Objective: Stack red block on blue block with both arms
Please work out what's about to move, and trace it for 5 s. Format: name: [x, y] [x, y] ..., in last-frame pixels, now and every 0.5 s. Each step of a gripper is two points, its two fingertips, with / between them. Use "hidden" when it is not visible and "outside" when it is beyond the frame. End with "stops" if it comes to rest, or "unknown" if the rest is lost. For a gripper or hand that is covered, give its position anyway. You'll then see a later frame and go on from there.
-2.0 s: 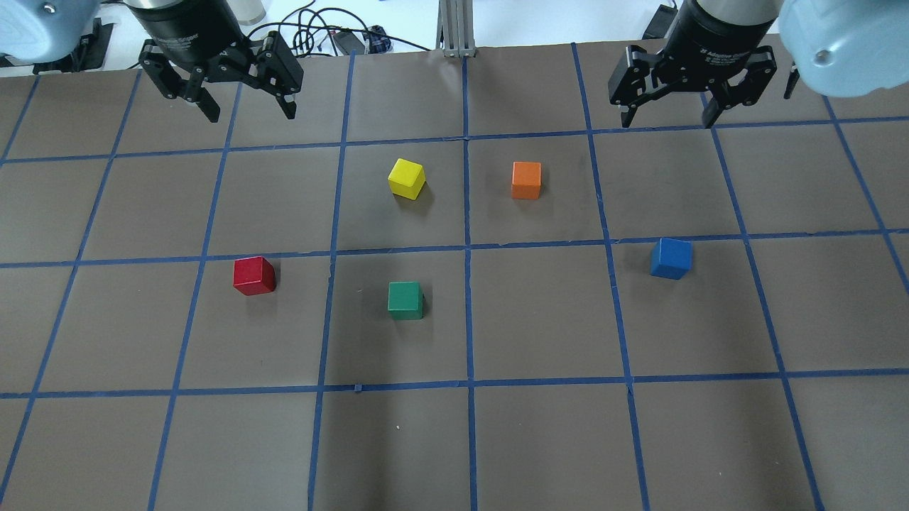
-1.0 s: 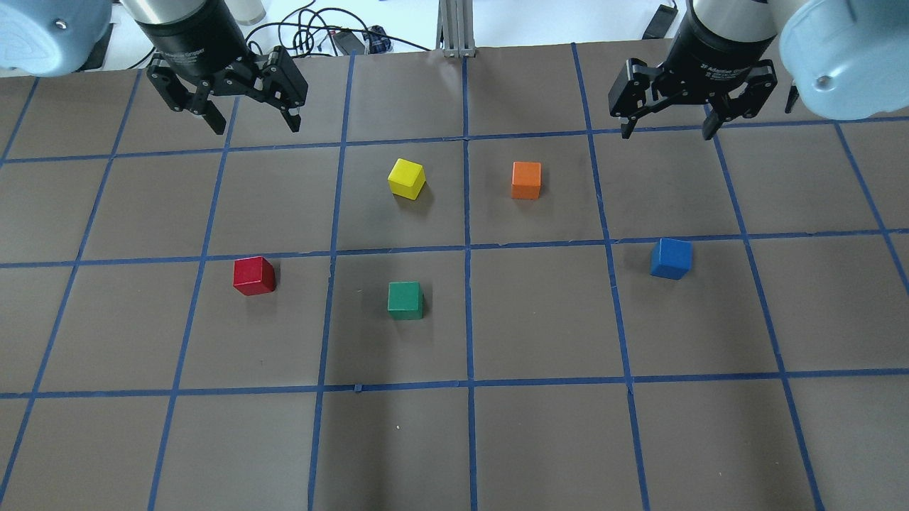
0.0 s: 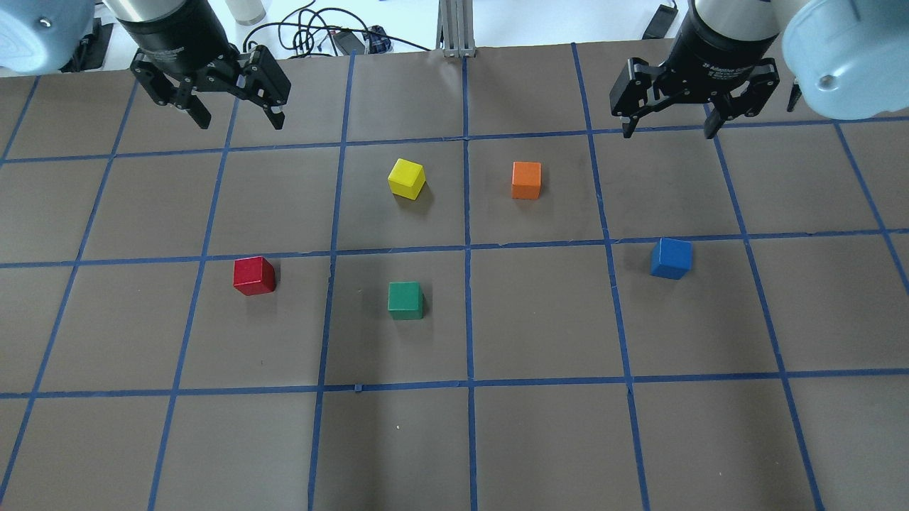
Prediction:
red block: [254, 275] [254, 275] [254, 275] [253, 275] [250, 273] [246, 272] [260, 236] [341, 209] [433, 230] [480, 259] [493, 271]
robot's left gripper: [209, 124]/[277, 124] [173, 146]/[234, 147] [199, 209]/[252, 207] [225, 265]/[275, 257] [231, 283]/[279, 275] [230, 282]/[262, 278] [238, 239]/[269, 237] [324, 202]/[357, 202] [426, 235]/[459, 232] [467, 264]/[500, 261] [483, 274]/[514, 272]

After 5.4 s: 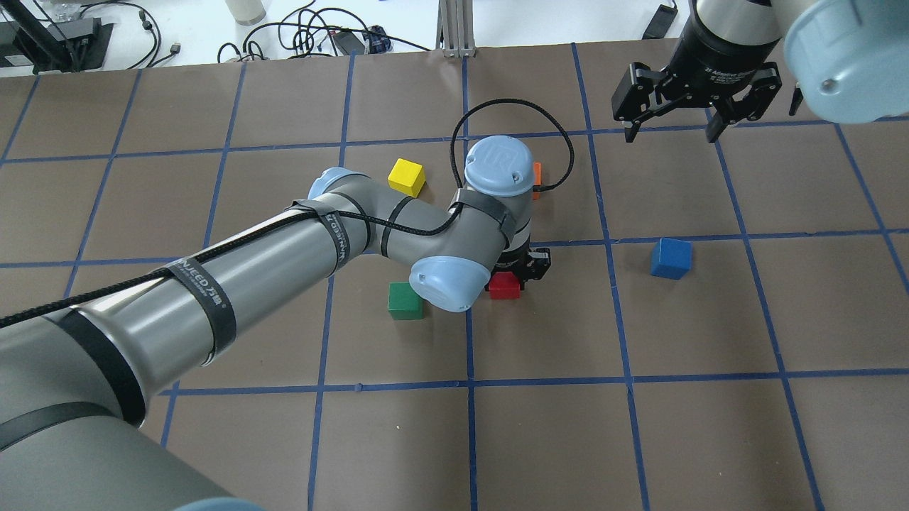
red block: [504, 281] [504, 281] [504, 281] [504, 281] [504, 281] [504, 281] [504, 281] [504, 281] [504, 281] [518, 268] [604, 236]
robot's left gripper: [488, 285]/[518, 284] [479, 280]/[526, 279] [450, 249]/[506, 245] [347, 202]/[408, 198] [248, 177]/[316, 175] [211, 181]/[282, 180] stops
robot's right gripper: [632, 135]/[706, 136] [632, 135]/[706, 136] [629, 138]/[704, 140] [615, 159]/[687, 160] [557, 196]/[623, 198] [519, 247]/[578, 245] [487, 254]/[541, 255] [477, 266]/[529, 272] [485, 277]/[527, 282] [505, 265]/[535, 267] [583, 234]/[617, 236]

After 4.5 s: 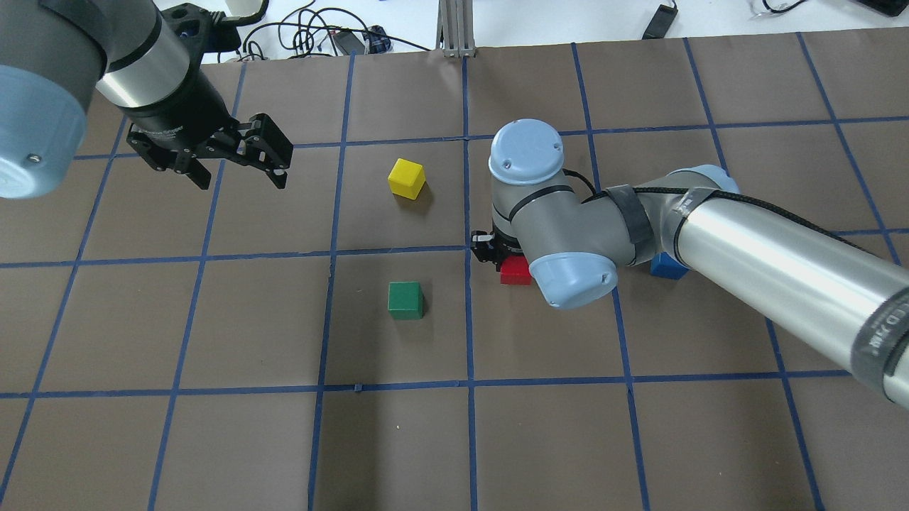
red block: [516, 268] [602, 237] [669, 233] [690, 243] [686, 243] stops
robot's right gripper: [504, 266]/[534, 267] [581, 235]/[615, 237] [654, 226]/[689, 229] [671, 239]/[706, 241] [669, 239]/[702, 241] [667, 241]/[700, 243] [665, 240]/[700, 243] [660, 233]/[710, 237] [676, 187]/[739, 191] [668, 159]/[742, 158] [652, 153]/[726, 154]

